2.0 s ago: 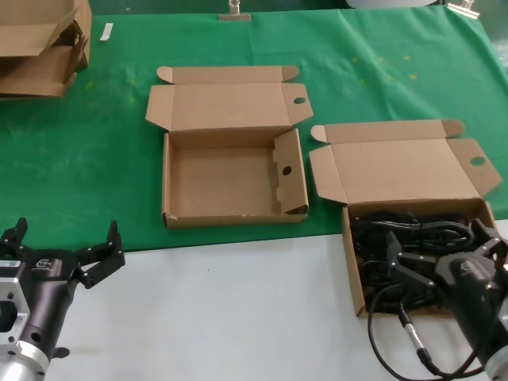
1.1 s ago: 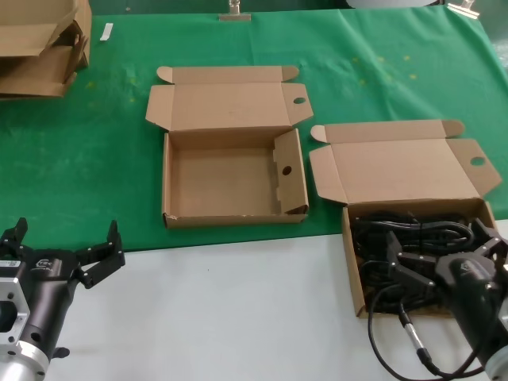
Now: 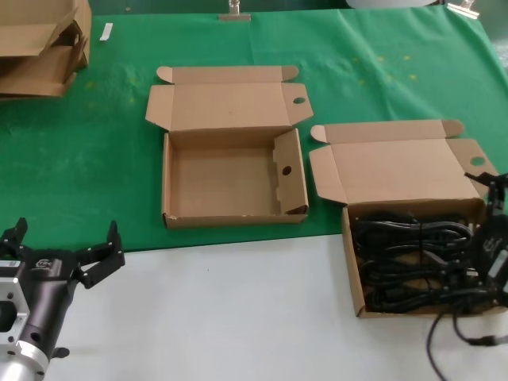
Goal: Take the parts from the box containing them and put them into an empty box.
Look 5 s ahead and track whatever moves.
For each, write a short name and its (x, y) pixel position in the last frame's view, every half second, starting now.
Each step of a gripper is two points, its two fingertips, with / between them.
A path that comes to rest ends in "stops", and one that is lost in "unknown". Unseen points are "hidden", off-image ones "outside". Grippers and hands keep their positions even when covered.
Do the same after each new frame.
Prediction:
bundled black power cord: (414, 237) (414, 237) (414, 237) (414, 237) (414, 236) (414, 236) (384, 214) (310, 167) (251, 156) (241, 167) (243, 174)
robot's right gripper: (427, 255)/(467, 180) (434, 251)/(427, 177) (424, 253)/(414, 181) (419, 253)/(410, 187) (419, 258)/(414, 205) (421, 250)/(420, 226) (419, 226)/(419, 212) (345, 167)/(347, 153) (257, 154)/(257, 141) (249, 163)/(248, 149) (262, 178)/(261, 152)

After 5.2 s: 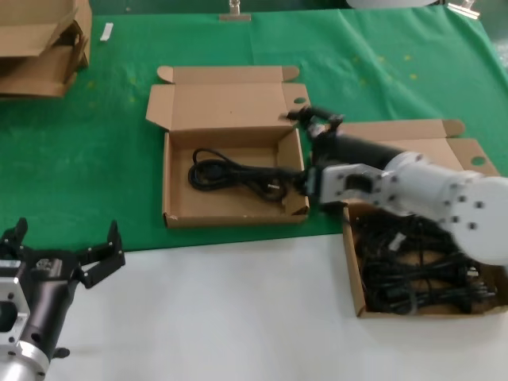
robot's right gripper: (283, 161)/(285, 125) (300, 164)/(312, 97) (293, 181)/(325, 106) (300, 191)/(353, 124) (322, 201)/(390, 150) (358, 218)/(436, 187) (392, 236)/(473, 223) stops

